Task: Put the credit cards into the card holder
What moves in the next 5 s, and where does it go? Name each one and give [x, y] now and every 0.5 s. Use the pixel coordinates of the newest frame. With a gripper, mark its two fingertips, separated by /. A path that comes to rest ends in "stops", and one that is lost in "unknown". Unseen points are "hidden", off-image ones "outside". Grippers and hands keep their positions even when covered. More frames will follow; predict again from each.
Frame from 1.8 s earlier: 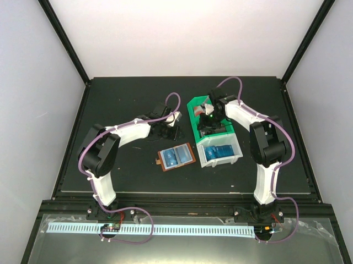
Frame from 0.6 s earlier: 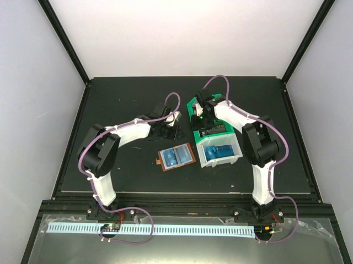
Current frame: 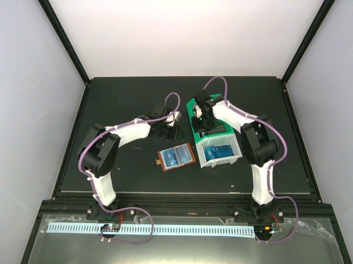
black VIP card: [209, 131] [208, 131] [207, 131] [205, 131] [201, 130] [196, 129] [177, 126] [172, 129] [166, 133] [166, 150] [170, 153]
left gripper: [183, 132]/[181, 137] [183, 132]/[181, 137] [183, 132]/[181, 137] [183, 131]/[181, 136] [183, 130]/[181, 135] [182, 128]/[181, 132] [172, 119]/[173, 123] [167, 124]/[168, 127] [163, 131]/[163, 133] [163, 148]/[164, 151] [167, 152]/[167, 154]
right gripper: [197, 133]/[202, 132] [197, 132]/[202, 131] [198, 131]/[202, 130] [198, 129]/[201, 129] [198, 128]/[200, 127] [195, 125]/[198, 126] [179, 121]/[180, 124] [177, 120]/[179, 125] [176, 122]/[179, 128] [178, 141]/[180, 147] [182, 148]/[184, 152]

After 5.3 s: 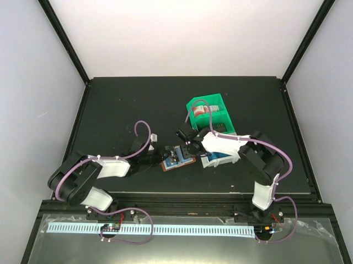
black VIP card: [172, 155] [173, 155] [174, 156] [175, 156] [176, 156] [176, 158] [176, 159] stops
left gripper: [169, 154]/[170, 156] [170, 155]/[171, 157] [171, 155]/[172, 157] [172, 155]/[173, 157] [174, 155]/[175, 157] [175, 156]/[176, 159] [175, 158]/[176, 160] [175, 159]/[176, 161] stops

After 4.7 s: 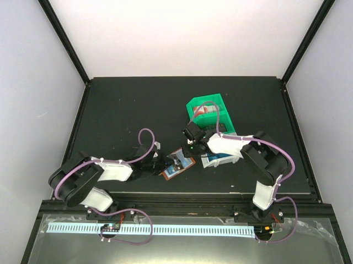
brown card holder: [177, 163] [177, 163] [173, 167] [165, 170] [162, 173] [161, 173] [161, 173] [162, 173] stops
black VIP card: [175, 162] [176, 162] [174, 165] [167, 169] [164, 172] [166, 172] [168, 171] [169, 171] stops
left gripper: [173, 161]/[174, 163] [174, 160]/[175, 162] [176, 161]/[176, 163] [173, 163]/[173, 166] [172, 165]/[172, 168] [167, 171]/[166, 174] [168, 173]/[167, 175] [172, 172]/[171, 175] [161, 170]/[161, 174] [157, 173]/[157, 176] [161, 170]/[160, 173]
right gripper: [185, 154]/[188, 157] [185, 154]/[188, 157] [185, 155]/[188, 159] [185, 159]/[188, 164] [183, 159]/[185, 164] [179, 158]/[180, 163] [177, 163]/[178, 167] [174, 169]/[176, 172] [178, 167]/[180, 171] [177, 167]/[179, 170] [183, 165]/[185, 168]

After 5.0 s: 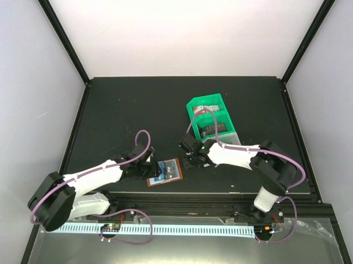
left gripper: [162, 170]/[161, 173] [160, 171]/[159, 174] [158, 171]/[157, 174] [157, 171]/[156, 173] [156, 170]/[155, 173] [156, 170]/[155, 173] [158, 169]/[157, 171] [163, 160]/[162, 163] [167, 151]/[167, 155] [169, 143]/[169, 148] [164, 145]/[164, 150]
right gripper: [184, 164]/[186, 168] [174, 169]/[177, 172] [164, 174]/[167, 176] [163, 174]/[166, 176] [163, 174]/[165, 176] [163, 174]/[166, 176] [166, 171]/[169, 173] [178, 158]/[182, 159] [190, 145]/[195, 145] [200, 134]/[205, 133] [197, 133]/[202, 132]

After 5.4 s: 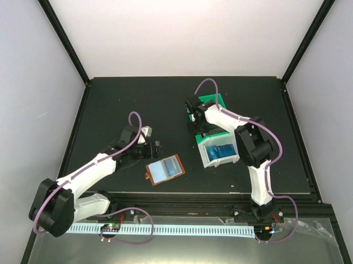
black VIP card: [208, 131] [208, 131] [208, 131] [207, 131] [207, 131] [207, 131] [204, 131] [189, 134] [170, 162] [169, 166] [167, 168]
left gripper: [162, 147]/[162, 152] [162, 148]/[162, 153] [162, 148]/[162, 153] [162, 148]/[162, 153] [162, 148]/[162, 153] [164, 148]/[164, 153] [163, 149]/[163, 153] [161, 152]/[161, 156] [159, 161]/[159, 166] [155, 170]/[154, 173] [153, 173]/[152, 176]
right gripper: [196, 134]/[201, 133] [196, 133]/[202, 132] [197, 133]/[202, 131] [197, 132]/[202, 131] [200, 130]/[205, 130] [197, 132]/[202, 131] [198, 131]/[201, 131] [187, 130]/[189, 133] [172, 156]/[173, 158] [169, 161]/[171, 163] [168, 163]/[169, 165]

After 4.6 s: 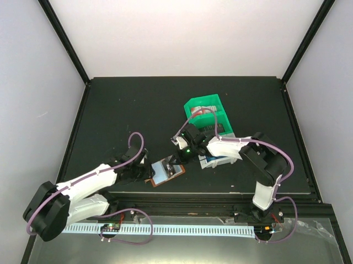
left gripper: [154, 172]/[153, 175] [153, 173]/[152, 177] [154, 173]/[153, 176] [156, 172]/[155, 175] [158, 171]/[157, 174] [159, 170]/[158, 172] [160, 169]/[159, 171] [160, 167]/[159, 170] [161, 163]/[160, 167] [156, 151]/[156, 157] [154, 151]/[155, 157]
right gripper: [169, 162]/[170, 164] [167, 163]/[169, 165] [166, 163]/[168, 166] [164, 166]/[166, 168] [164, 166]/[166, 168] [167, 166]/[169, 168] [170, 164]/[173, 167] [168, 167]/[172, 169] [174, 161]/[178, 163] [191, 137]/[197, 136] [193, 136]/[199, 135]

